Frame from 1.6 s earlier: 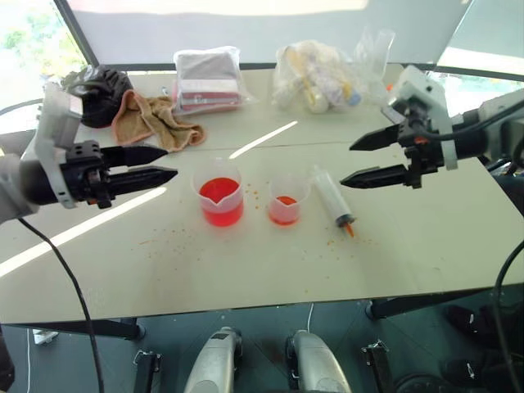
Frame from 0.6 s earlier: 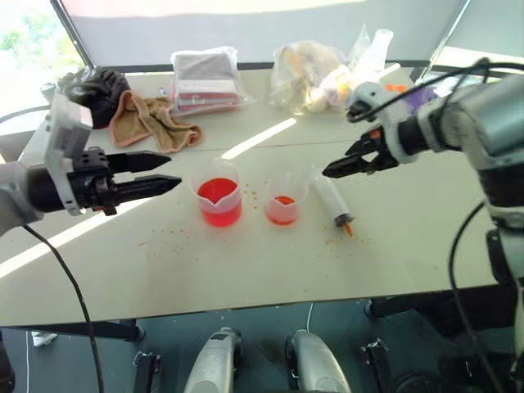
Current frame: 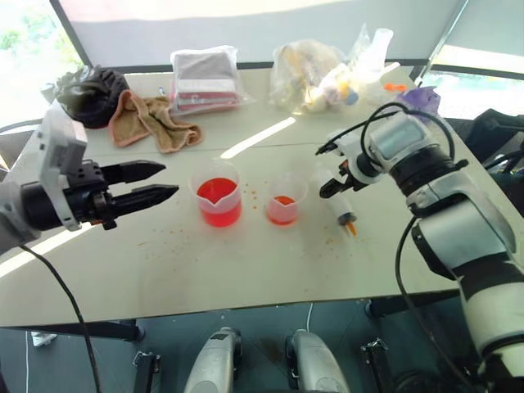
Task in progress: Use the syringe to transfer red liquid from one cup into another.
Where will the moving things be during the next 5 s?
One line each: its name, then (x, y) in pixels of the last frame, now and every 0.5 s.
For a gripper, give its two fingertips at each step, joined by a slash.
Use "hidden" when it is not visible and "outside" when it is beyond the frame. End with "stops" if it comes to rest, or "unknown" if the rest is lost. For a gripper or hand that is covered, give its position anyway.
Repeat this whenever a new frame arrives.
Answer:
clear syringe with orange tip: (335, 199) (337, 122) (314, 62) (211, 81) (193, 142) (197, 161) (197, 163) (197, 165) (198, 165) (200, 161) (200, 160)
left gripper: (179, 188)/(166, 167) (169, 158)/(154, 139) (157, 132)/(141, 114) (149, 117)/(132, 101) (171, 124)/(153, 106) (188, 148)/(173, 131) (201, 145)/(185, 130) (208, 141)/(196, 130) (204, 135)/(195, 131) (207, 130)/(199, 126) (207, 127)/(199, 124)
right gripper: (320, 195)/(340, 171) (321, 122)/(340, 109) (296, 63)/(317, 58) (190, 75)/(218, 67) (176, 145)/(201, 131) (179, 164)/(202, 149) (180, 167)/(202, 151) (181, 170)/(203, 152) (182, 170)/(205, 153) (183, 165)/(207, 150) (185, 166)/(209, 151)

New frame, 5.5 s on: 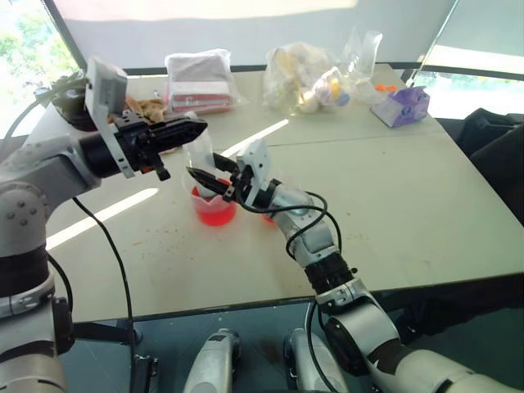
clear syringe with orange tip: (200, 159) (200, 160) (208, 132) (218, 97) (253, 76) (291, 120) (285, 133) (287, 134) (285, 139) (283, 144) (283, 145)
left gripper: (208, 124)/(199, 120) (206, 126)/(196, 120) (196, 134)/(186, 125) (181, 140)/(168, 130) (190, 142)/(177, 132) (229, 117)/(218, 106) (271, 84)/(261, 72) (287, 90)/(278, 77) (285, 96)/(278, 85) (280, 101)/(275, 95) (281, 105)/(275, 99)
right gripper: (186, 168)/(210, 152) (185, 171)/(209, 156) (191, 142)/(217, 127) (199, 106)/(228, 92) (233, 84)/(263, 70) (275, 129)/(302, 116) (267, 139)/(295, 126) (269, 140)/(296, 127) (267, 143)/(294, 130) stops

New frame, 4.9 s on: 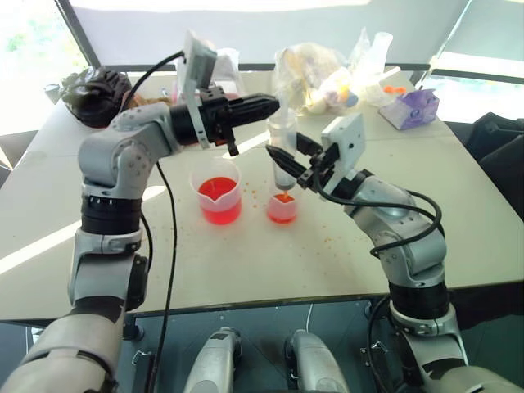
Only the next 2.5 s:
clear syringe with orange tip: (283, 145) (284, 145) (298, 125) (327, 88) (344, 163) (336, 202)
left gripper: (280, 104)/(275, 98) (282, 111)/(275, 100) (270, 122)/(260, 110) (234, 155)/(225, 143) (227, 178)/(218, 165) (226, 186)/(215, 172)
right gripper: (265, 146)/(292, 132) (266, 145)/(292, 132) (279, 123)/(306, 110) (309, 80)/(335, 71) (324, 156)/(345, 142) (315, 196)/(337, 176)

